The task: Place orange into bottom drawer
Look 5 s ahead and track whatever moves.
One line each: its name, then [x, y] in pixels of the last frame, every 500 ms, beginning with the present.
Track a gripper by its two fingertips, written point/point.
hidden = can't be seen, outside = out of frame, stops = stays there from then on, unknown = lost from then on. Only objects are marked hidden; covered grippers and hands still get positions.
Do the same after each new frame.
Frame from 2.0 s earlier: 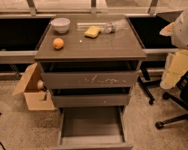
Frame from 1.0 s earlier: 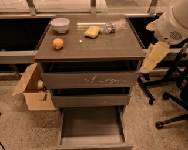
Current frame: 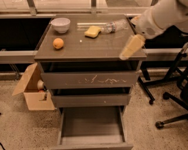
robot gripper: [122, 58]/[131, 21] [106, 48]/[118, 15] [93, 42]/[105, 13] [86, 41]/[98, 13] [78, 42]/[91, 17] [70, 44]/[84, 22] [62, 45]/[77, 25] [57, 47]/[70, 30] [55, 47]/[66, 33] [54, 46]/[63, 35] [54, 45]/[59, 37]

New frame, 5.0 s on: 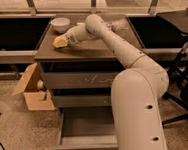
orange: [59, 41] [61, 33] [60, 30] [56, 33] [52, 40] [47, 56] [45, 62] [52, 77] [63, 92] [73, 100] [83, 107]
robot gripper: [54, 45]/[59, 37] [56, 37]/[61, 28] [55, 34]/[61, 25] [51, 38]/[57, 28] [47, 45]/[52, 34] [41, 63]/[45, 50] [40, 68]/[43, 55] [46, 83]/[50, 70] [57, 98]/[61, 85] [67, 106]/[71, 93] [77, 113]/[82, 100]

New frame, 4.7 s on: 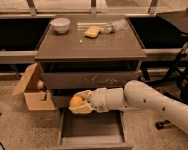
orange: [76, 103] [87, 109] [97, 115] [101, 118] [101, 118] [101, 121] [101, 124] [101, 126] [102, 127] [106, 128] [108, 127]
robot gripper: [70, 109]/[75, 96] [81, 115]/[85, 103] [93, 121]/[96, 110] [97, 122]/[100, 112] [96, 123]/[100, 113] [97, 126]/[100, 116] [98, 129]/[100, 120] [98, 130]/[100, 121] [98, 131]/[101, 123] [102, 131]/[105, 124] [104, 130]/[107, 123]

